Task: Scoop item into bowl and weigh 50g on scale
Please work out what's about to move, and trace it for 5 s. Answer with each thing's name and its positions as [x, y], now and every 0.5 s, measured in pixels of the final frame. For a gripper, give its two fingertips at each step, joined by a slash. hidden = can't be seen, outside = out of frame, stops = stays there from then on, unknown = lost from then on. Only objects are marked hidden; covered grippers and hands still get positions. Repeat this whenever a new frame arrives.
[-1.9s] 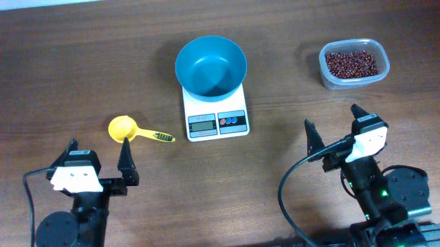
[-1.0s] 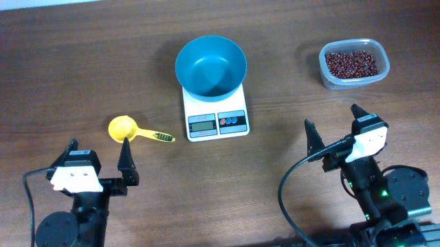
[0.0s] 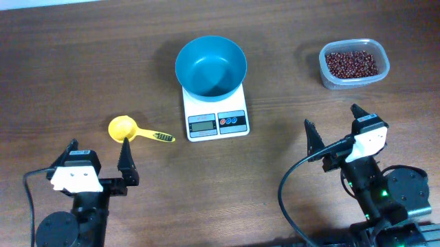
yellow measuring scoop: [136, 131] [136, 131] [136, 131] [136, 131] [136, 131] [136, 131] [137, 131] [137, 132] [137, 130] [138, 136] [148, 154]
robot's left gripper: [76, 142]/[125, 139] [76, 142]/[125, 139] [76, 142]/[125, 139] [75, 140]/[125, 138] [41, 115]/[101, 111] [102, 136]/[144, 124] [95, 157]/[123, 125] [106, 155]/[127, 131] [115, 148]/[123, 138] [124, 142]/[124, 142] [100, 151]/[100, 151]

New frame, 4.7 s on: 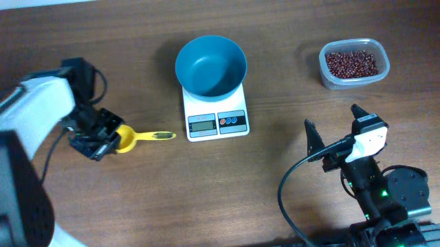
yellow measuring scoop: [138, 138] [155, 165] [171, 192] [197, 186] [181, 185] [176, 163] [185, 166] [209, 163] [243, 159] [257, 165] [266, 167]
robot's left gripper: [119, 151]/[119, 151] [109, 176]/[109, 176] [152, 221]/[152, 221] [183, 201]/[183, 201] [158, 206]/[158, 206] [151, 172]/[151, 172] [154, 185]/[154, 185] [188, 178]/[188, 178] [222, 177]/[222, 177] [237, 175]/[237, 175] [246, 179]/[246, 179]
robot's right gripper: [308, 121]/[352, 107] [308, 121]/[352, 107] [308, 121]/[352, 107] [308, 121]/[352, 107] [275, 170]/[272, 171] [275, 142]/[275, 147] [309, 170]/[346, 171] [270, 178]/[284, 180] [273, 163]/[282, 165] [275, 163]/[280, 165] [277, 165]/[281, 166]

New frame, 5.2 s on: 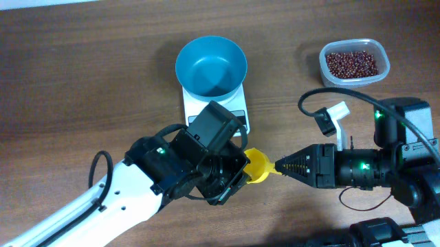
yellow measuring scoop: [270, 167] [271, 167] [270, 173] [272, 179] [279, 181] [286, 178] [289, 177] [289, 177] [291, 176] [291, 176] [292, 182]
robot's left gripper: [248, 178]/[248, 178] [249, 178]/[249, 178] [247, 180]/[248, 178] [214, 178]/[239, 159] [144, 179]/[157, 172] [214, 147]/[214, 147] [222, 123]/[222, 123] [227, 119]/[227, 119] [227, 115]/[227, 115] [222, 121]/[222, 121] [182, 127]/[185, 127]
robot's right gripper: [277, 166]/[282, 167] [280, 169]/[281, 169] [281, 170]/[281, 170] [287, 185]/[287, 185] [289, 184]/[290, 184] [296, 181]/[296, 181] [298, 180]/[299, 180] [299, 180]/[299, 180] [300, 179]/[300, 179] stops

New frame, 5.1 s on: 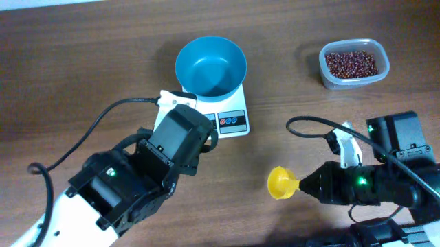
yellow measuring scoop: [293, 184] [279, 116] [272, 123] [272, 128] [274, 128] [275, 128] [295, 91] [315, 55] [325, 58] [363, 49] [378, 42]
robot's left gripper: [173, 133]/[179, 134] [121, 134]/[171, 155] [131, 135]/[172, 172] [131, 135]/[174, 170] [128, 127]/[163, 164] [127, 123]/[162, 158] [128, 129]/[162, 163] [128, 129]/[162, 163] [129, 122]/[163, 155] stops
robot's right gripper: [302, 186]/[303, 186] [289, 121]/[289, 121] [281, 126]/[281, 126] [281, 132]/[281, 132] [282, 131]/[283, 131] [283, 131]/[283, 131] [283, 131]/[283, 131] [311, 73]/[311, 72] [327, 61]/[327, 61] [375, 44]/[375, 44] [381, 39]/[381, 39]

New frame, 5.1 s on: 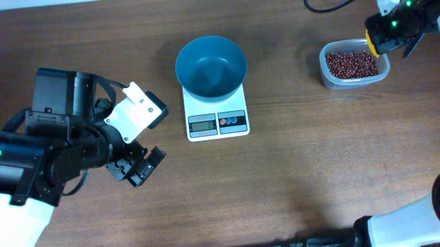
yellow measuring scoop: [379, 41] [379, 52] [377, 59] [373, 61] [363, 64] [364, 65] [359, 67] [356, 68] [354, 68] [358, 69] [364, 68]
robot's right gripper: [384, 38]/[384, 38] [379, 46]/[379, 46] [376, 55]/[376, 55] [371, 57]/[371, 57] [355, 64]/[355, 64] [364, 66]/[365, 66] [357, 75]/[357, 75] [355, 74]/[355, 75] [352, 76]/[353, 76] [362, 77]/[362, 77] [358, 77]/[358, 77]

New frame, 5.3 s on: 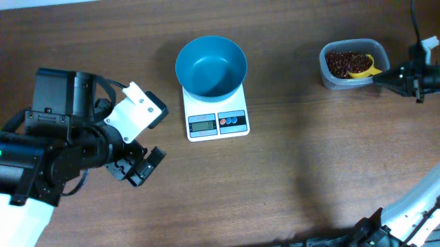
yellow measuring scoop: [368, 68] [373, 67] [375, 67] [377, 67] [381, 65] [386, 56] [351, 41] [265, 52] [230, 54] [228, 48] [227, 45]
robot's right gripper: [373, 79]/[373, 79] [375, 76]/[375, 76] [384, 80]/[384, 80] [388, 80]/[388, 80] [390, 79]/[390, 79] [393, 70]/[393, 71] [356, 55]/[356, 55] [269, 65]/[269, 66] [245, 63]/[245, 63] [242, 57]/[242, 57] [242, 56]/[242, 56]

